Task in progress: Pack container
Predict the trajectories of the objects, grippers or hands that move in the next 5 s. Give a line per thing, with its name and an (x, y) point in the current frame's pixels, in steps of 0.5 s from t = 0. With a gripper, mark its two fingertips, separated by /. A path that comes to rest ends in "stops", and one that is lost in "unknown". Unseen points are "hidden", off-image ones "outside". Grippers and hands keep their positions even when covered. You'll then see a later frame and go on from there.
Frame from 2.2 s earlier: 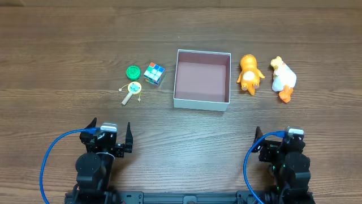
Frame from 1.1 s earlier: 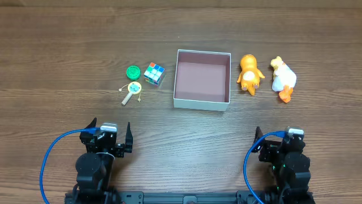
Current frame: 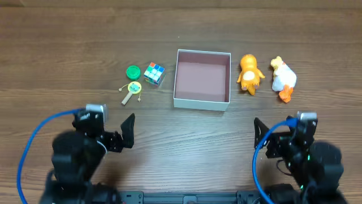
orange rubber animal toy: (249, 74) (249, 74) (249, 74) (250, 75) (245, 51) (195, 68) (187, 76) stops
white plush duck: (283, 79) (283, 79) (283, 79) (283, 79) (283, 79) (283, 79) (283, 79) (282, 79) (254, 76) (208, 71) (214, 75)
robot's left gripper: (101, 111)/(133, 115) (110, 86)/(140, 88) (103, 80)/(134, 81) stops
robot's right gripper: (256, 122)/(288, 119) (238, 91)/(265, 91) (241, 72)/(268, 76) (251, 80)/(261, 82) (239, 49)/(242, 49) (199, 73)/(201, 74) (183, 63)/(211, 69) (275, 70)/(300, 81) (275, 79)/(282, 81) (209, 78)/(215, 79) (227, 54)/(262, 58)

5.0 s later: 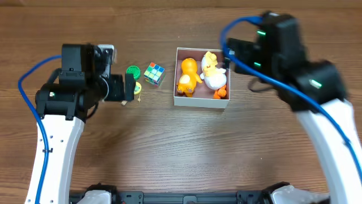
multicolored puzzle cube: (154, 74) (154, 74) (153, 75) (152, 74) hidden (207, 91) (204, 91) stops
robot's left gripper: (104, 82)/(134, 83) (124, 67)/(151, 72) (141, 67)/(162, 76) (145, 73)/(157, 78) (197, 69)/(212, 72) (195, 81)/(221, 85) (138, 58)/(164, 61) (116, 70)/(142, 71) (117, 67)/(141, 67) (123, 67)/(145, 68) (129, 69)/(140, 70)
robot's right gripper: (227, 54)/(262, 58) (284, 66)/(315, 85) stops

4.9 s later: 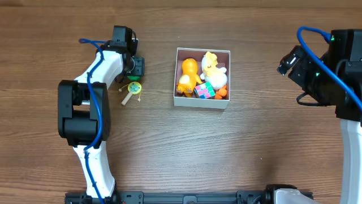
round green plastic toy: (134, 74) (142, 58) (204, 80) stops
small yellow rattle drum: (132, 92) (131, 95) (131, 95) (131, 95) (131, 95) (131, 95) (131, 95) (131, 81) (207, 72) (207, 94) (207, 94)
robot's left gripper: (127, 69)/(141, 70) (138, 55)/(150, 57) (193, 72)/(213, 80) (157, 70)/(158, 70) (125, 107)/(137, 109) (119, 92)/(127, 101) (117, 98)/(125, 106) (125, 89)/(125, 89) (200, 83)/(200, 84) (161, 68)/(184, 92) (47, 99)/(92, 99)

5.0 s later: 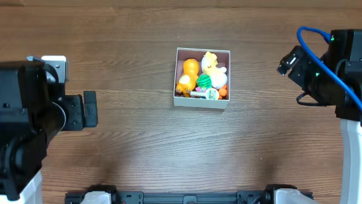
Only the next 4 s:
robot's left gripper: (47, 100)/(92, 99) (55, 91)/(97, 91) (58, 89)/(99, 89) (58, 89)/(99, 89) (50, 85)/(94, 83) (81, 120)/(114, 118) (89, 124)/(120, 122) stops
robot's right gripper: (284, 66)/(314, 85) (285, 96)/(318, 107) (258, 125)/(286, 128) (256, 127)/(283, 130) stops

